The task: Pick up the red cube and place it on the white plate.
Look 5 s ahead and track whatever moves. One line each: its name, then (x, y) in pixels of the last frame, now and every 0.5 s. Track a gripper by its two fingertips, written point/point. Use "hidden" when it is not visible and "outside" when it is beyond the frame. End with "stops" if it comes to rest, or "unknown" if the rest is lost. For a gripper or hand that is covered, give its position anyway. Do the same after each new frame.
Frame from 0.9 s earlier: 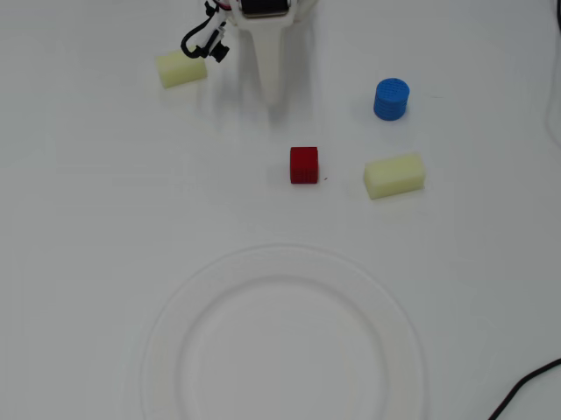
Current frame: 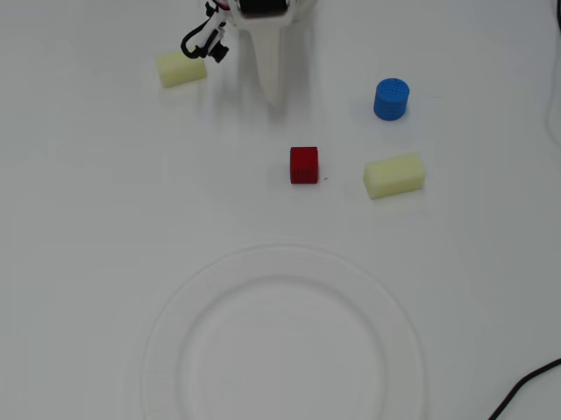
red cube: (304, 165) (304, 165) (304, 165) (303, 165) (294, 165) (275, 126) (265, 177) (267, 276) (249, 367) stops
gripper: (275, 97)/(275, 97) (272, 78)/(272, 78) (303, 114)/(297, 136) (303, 147)/(302, 195) (304, 160)/(304, 163) (285, 123)/(285, 122) (253, 181)/(251, 180) (271, 283)/(270, 284) (275, 261)/(261, 287) (270, 117)/(264, 140) (256, 66)/(255, 66)

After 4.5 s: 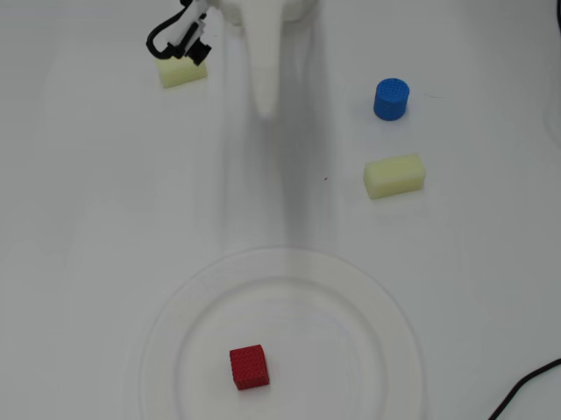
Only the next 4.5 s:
gripper: (270, 117)/(264, 140) (256, 66)/(255, 66) (264, 104)/(263, 112) (268, 87)/(268, 87) stops

